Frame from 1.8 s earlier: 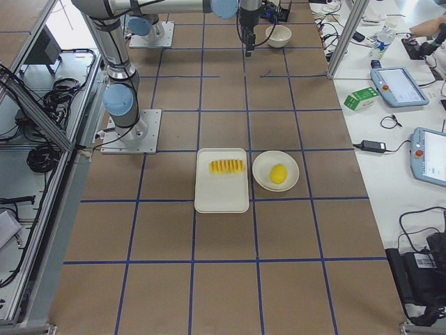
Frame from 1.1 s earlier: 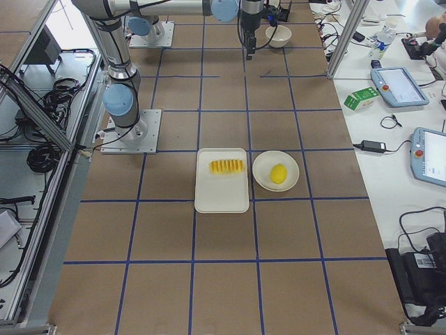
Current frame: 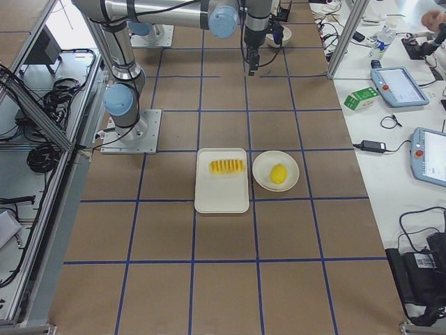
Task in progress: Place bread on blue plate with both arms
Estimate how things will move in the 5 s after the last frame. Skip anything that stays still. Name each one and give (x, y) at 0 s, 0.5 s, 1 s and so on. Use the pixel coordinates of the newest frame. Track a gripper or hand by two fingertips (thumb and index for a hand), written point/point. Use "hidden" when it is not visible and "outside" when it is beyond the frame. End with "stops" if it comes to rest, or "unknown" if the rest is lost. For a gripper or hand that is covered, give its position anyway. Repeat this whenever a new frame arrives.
human hand: (427, 28)/(422, 22) outside outside outside outside outside outside outside outside (419, 40)/(413, 37) (419, 42)/(413, 39)
robot's right gripper: (249, 60)/(251, 75) (249, 62)/(252, 77) (250, 64)/(253, 79) (250, 66)/(253, 81) (248, 70)/(252, 85) (248, 70)/(251, 86) (248, 70)/(251, 86) (247, 71)/(250, 86) (246, 75)/(249, 91) (243, 89)/(247, 105) (242, 101)/(245, 118)

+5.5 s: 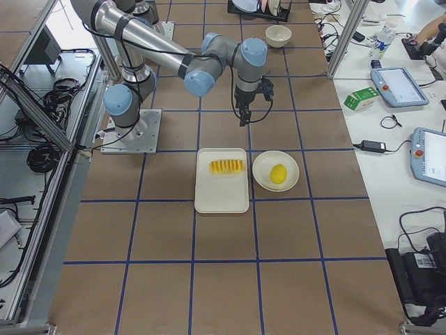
robot's right gripper: (237, 115)/(241, 132) (231, 129)/(235, 146) (227, 144)/(231, 160) (226, 148)/(230, 164) (225, 152)/(229, 169) (225, 153)/(228, 170) (225, 156)/(229, 173) (226, 158)/(229, 175) (227, 159)/(230, 175) (228, 163)/(229, 172) (228, 166)/(229, 169)

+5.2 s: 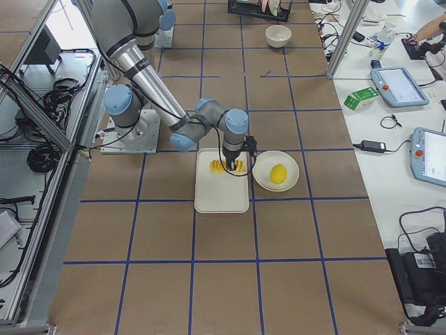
yellow ridged bread: (227, 166) (231, 158) (234, 149) (239, 130) (244, 108) (243, 94) (242, 80) (240, 73) stops
blue plate: hidden hidden (247, 34) (243, 51) (239, 71) (238, 74) stops
robot's left gripper: outside outside (249, 17)/(249, 17) (246, 49)/(246, 49) (244, 58)/(244, 58) (247, 51)/(245, 53) (248, 17)/(245, 22) outside/(239, 1) outside stops
robot's right gripper: (229, 166)/(229, 168) (229, 161)/(229, 163) (234, 152)/(235, 154) (243, 130)/(243, 132) (246, 107)/(246, 109) (247, 90)/(247, 92) (245, 75)/(245, 76) (240, 74)/(240, 75) (238, 72)/(237, 79) (244, 63)/(242, 76) (249, 63)/(249, 77)

